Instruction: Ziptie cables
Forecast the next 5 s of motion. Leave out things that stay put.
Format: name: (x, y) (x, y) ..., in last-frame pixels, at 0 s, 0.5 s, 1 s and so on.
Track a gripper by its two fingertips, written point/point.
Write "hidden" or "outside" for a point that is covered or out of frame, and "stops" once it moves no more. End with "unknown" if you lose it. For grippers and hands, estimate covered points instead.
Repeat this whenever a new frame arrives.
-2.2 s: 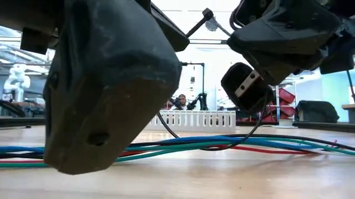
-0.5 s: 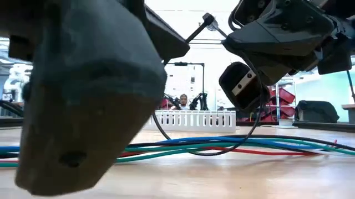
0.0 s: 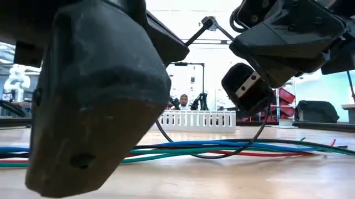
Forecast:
black zip tie: (210, 97) (207, 96) (209, 97) (210, 97) (209, 96) (210, 94) (210, 92) (210, 89) (208, 88) (198, 94) (194, 91)
left gripper: (189, 51)/(186, 48) (189, 51)/(186, 47) (191, 52)/(188, 49) (193, 54)/(190, 50) (193, 55)/(191, 51) (193, 55)/(191, 51) (199, 53)/(197, 49) (211, 54)/(210, 49) (218, 55)/(218, 49) (211, 55)/(211, 49) (212, 54)/(211, 48)
right gripper: (230, 46)/(234, 41) (225, 43)/(229, 38) (224, 47)/(228, 42) (223, 51)/(227, 45) (222, 48)/(226, 42) (224, 42)/(228, 37) (221, 40)/(225, 35) (218, 33)/(222, 27) (220, 31)/(221, 28) (234, 42)/(226, 54) (228, 30)/(225, 43)

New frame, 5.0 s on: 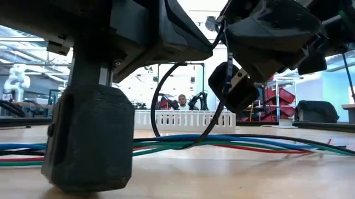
multicolored cable bundle: (177, 144) (177, 149) (177, 151) (177, 152) (177, 153) (177, 153) (177, 149) (177, 159) (177, 157) (177, 164) (177, 176)
black zip tie: (194, 91) (194, 93) (188, 104) (171, 108) (163, 116) (158, 121) (155, 116) (155, 110) (179, 107) (179, 118) (164, 139)
left gripper: (212, 54)/(211, 48) (211, 52)/(210, 47) (205, 52)/(204, 47) (196, 49)/(194, 45) (201, 53)/(199, 49) (196, 54)/(193, 50) (177, 30)/(175, 26) (222, 16)/(219, 11) (271, 7)/(268, 3) (256, 42)/(253, 38) (203, 103)/(200, 98)
right gripper: (227, 30)/(225, 43) (236, 37)/(224, 54) (236, 57)/(228, 66) (249, 36)/(239, 46) (310, 96)/(312, 96) (340, 175)/(354, 168) (354, 155)/(354, 149) outside outside outside outside

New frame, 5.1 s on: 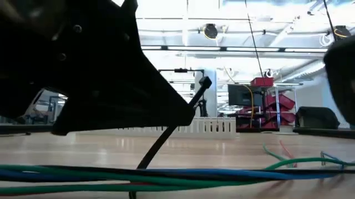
multicolored cable bundle: (177, 178) (177, 178) (177, 180) (177, 180) (177, 180) (177, 180) (177, 179) (177, 167) (178, 139) (180, 168) (180, 181)
black zip tie: (161, 143) (163, 143) (164, 144) (165, 144) (165, 144) (166, 144) (167, 144) (181, 137) (227, 110) (216, 119) (208, 127)
left gripper: (194, 114)/(191, 109) (194, 117)/(191, 111) (194, 118)/(191, 112) (194, 118)/(191, 112) (194, 118)/(191, 112) (195, 118)/(191, 112) (195, 117)/(191, 112) (202, 99)/(199, 93) (228, 38)/(225, 32) (208, 29)/(205, 23) (183, 5)/(181, 1)

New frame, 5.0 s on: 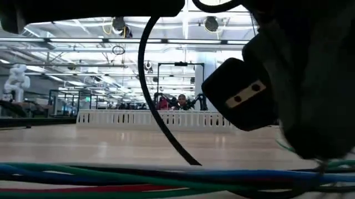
multicolored cable bundle: (180, 181) (180, 182) (180, 175) (180, 168) (180, 154) (180, 152) (180, 154) (180, 164) (180, 165) (180, 166) (180, 150)
black zip tie: (208, 127) (214, 127) (216, 105) (214, 95) (208, 85) (200, 84) (197, 84) (197, 94) (200, 95) (198, 96) (194, 83)
left gripper: (183, 5)/(181, 1) (186, 8)/(184, 2) (187, 19)/(185, 13) (197, 35)/(195, 28) (205, 41)/(203, 34) (207, 38)/(206, 31) (208, 37)/(206, 30) (209, 40)/(207, 34) (207, 47)/(206, 40) (210, 46)/(208, 40) (202, 53)/(200, 47)
right gripper: (333, 156)/(311, 156) (334, 155)/(316, 156) (312, 118)/(298, 116) (289, 89)/(279, 86) (263, 67)/(254, 62) (234, 67)/(226, 60) (232, 77)/(220, 67) (265, 30)/(227, 29) (248, 7)/(216, 4) (266, 39)/(244, 23) (209, 28)/(191, 20)

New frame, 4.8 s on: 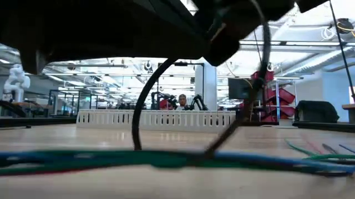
multicolored cable bundle: (180, 160) (179, 136) (177, 132) (177, 156) (177, 155) (177, 152) (177, 150) (177, 149) (175, 141) (172, 147) (172, 161)
black zip tie: (202, 85) (181, 80) (151, 89) (127, 110) (126, 109) (130, 103) (125, 104) (126, 100) (131, 88) (135, 88) (124, 108)
left gripper: (210, 49)/(208, 42) (190, 61)/(188, 53) (159, 81)/(157, 74) (135, 87)/(144, 78) (136, 76)/(158, 66) (148, 85)/(167, 77) (146, 87)/(153, 83) (141, 91)/(146, 86) (123, 100)/(129, 91) (110, 125)/(117, 115) (123, 96)/(138, 87)
right gripper: (222, 25)/(200, 17) (191, 33)/(177, 26) (167, 46)/(161, 40) (164, 56)/(160, 51) (161, 53)/(156, 48) (164, 42)/(158, 35) (164, 36)/(159, 28) (167, 25)/(162, 18) (182, 7)/(177, 3) (198, 7)/(194, 3) (230, 28)/(221, 25)

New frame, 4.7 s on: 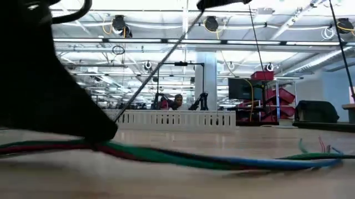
multicolored cable bundle: (172, 157) (172, 164) (172, 164) (172, 163) (172, 159) (187, 107) (198, 94) (209, 79) (222, 46) (224, 47) (221, 44)
black zip tie: (139, 94) (115, 117) (121, 111) (121, 110) (120, 110) (153, 87) (191, 75) (196, 79) (206, 69) (226, 88) (216, 86)
left gripper: (110, 138)/(116, 129) (132, 68)/(152, 59) outside outside outside (68, 69)/(72, 67) (111, 53)/(115, 52) (145, 36)/(149, 35) outside outside outside
right gripper: (202, 10)/(197, 6) (248, 40)/(237, 39) outside (325, 185)/(262, 159) (294, 174)/(266, 160) (263, 109)/(252, 104) (237, 70)/(232, 68) (239, 58)/(235, 56) (263, 47)/(259, 44) (228, 50)/(223, 43) (221, 51)/(217, 47)

